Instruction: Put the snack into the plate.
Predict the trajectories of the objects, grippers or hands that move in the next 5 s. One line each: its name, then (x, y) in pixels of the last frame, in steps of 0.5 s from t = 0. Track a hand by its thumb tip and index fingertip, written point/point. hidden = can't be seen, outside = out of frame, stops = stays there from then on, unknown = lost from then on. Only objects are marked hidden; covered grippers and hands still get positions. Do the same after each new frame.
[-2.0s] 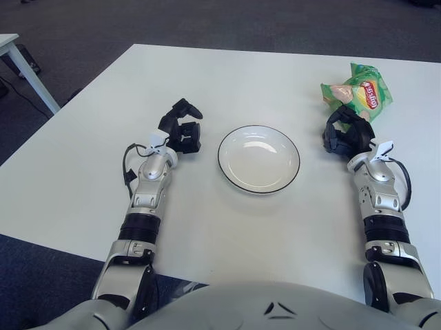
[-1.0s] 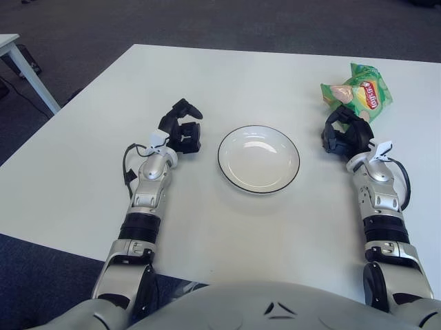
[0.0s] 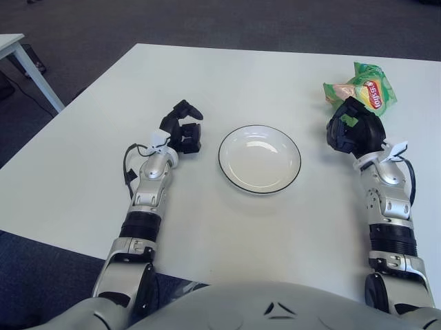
green Lay's chip bag: (362, 97) (362, 97) (362, 97) (362, 97) (362, 97) (362, 97) (361, 97) (360, 97) (358, 97) (354, 98) (345, 102)
right robot hand: (331, 123)/(333, 118) (346, 115)/(351, 105) (361, 108)/(368, 92) (372, 104)/(379, 81) (369, 112)/(366, 77) (373, 116)/(360, 71) (375, 122)/(358, 71) (378, 125)/(358, 75) (379, 128)/(358, 78) (374, 130)/(353, 81) (366, 132)/(341, 85)

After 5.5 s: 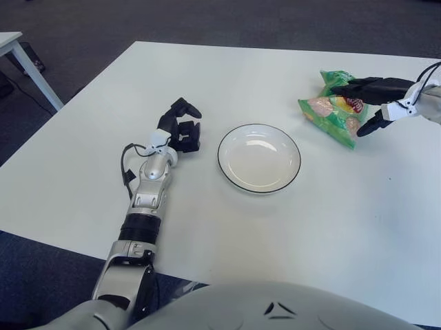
green Lay's chip bag: (337, 107) (337, 115) (336, 119) (336, 119) (336, 119) (336, 119) (335, 118) (331, 115) (331, 115) stops
right robot hand: (358, 134)/(330, 90) (361, 133)/(329, 95) (360, 132)/(327, 97) (360, 126)/(328, 88) (358, 128)/(329, 80) (354, 130)/(321, 81) (351, 130)/(317, 83) (352, 133)/(314, 88) (360, 139)/(314, 98) (362, 145)/(312, 105) (356, 141)/(312, 104)

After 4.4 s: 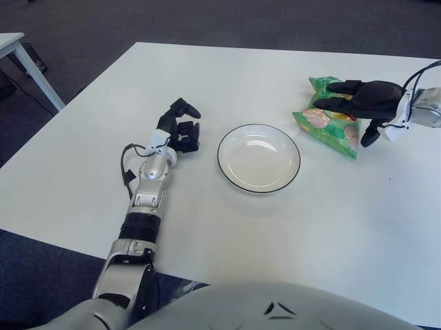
green Lay's chip bag: (331, 115) (329, 114) (328, 110) (327, 106) (325, 103) (318, 99) (312, 94) (304, 85) (289, 84) (272, 96) (264, 114)
right robot hand: (362, 144)/(313, 104) (359, 143)/(311, 105) (349, 136)/(314, 102) (339, 128)/(316, 99) (331, 122)/(317, 94) (326, 116)/(315, 83) (320, 109)/(314, 72) (313, 103)/(311, 61) (303, 104)/(298, 57) (293, 115)/(279, 67) (290, 128)/(266, 85)

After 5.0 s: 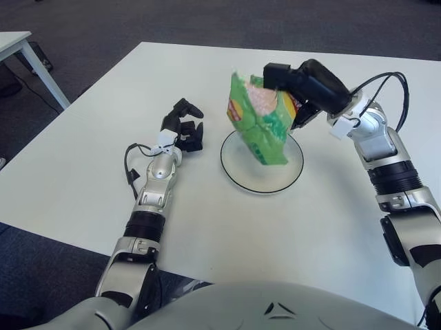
green Lay's chip bag: (263, 115) (266, 129) (269, 143) (271, 151) (265, 147) (265, 148) (265, 148) (264, 148) (264, 147) (262, 147) (260, 147)
white plate with dark rim: (262, 159) (264, 158) (267, 156) (269, 155) (262, 150) (262, 150) (262, 150) (262, 150) (261, 150) (260, 150) (257, 150)
right robot hand: (290, 129)/(265, 87) (296, 141)/(264, 107) (302, 153)/(262, 128) (310, 162)/(256, 144) (313, 167)/(246, 136) (325, 158)/(254, 115) (347, 120)/(282, 63) (340, 101)/(304, 45) (322, 104)/(315, 76) (316, 119)/(325, 102) (319, 127)/(332, 111)

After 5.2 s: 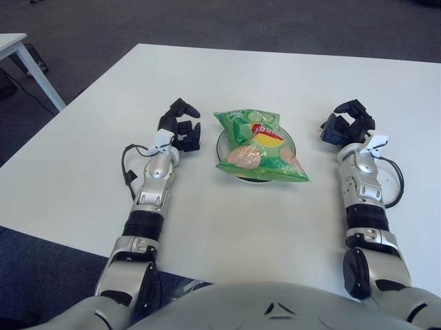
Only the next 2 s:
right robot hand: (321, 126)/(333, 111) (316, 122)/(323, 112) (313, 117)/(315, 112) (317, 116)/(319, 111) (317, 116)/(319, 111)

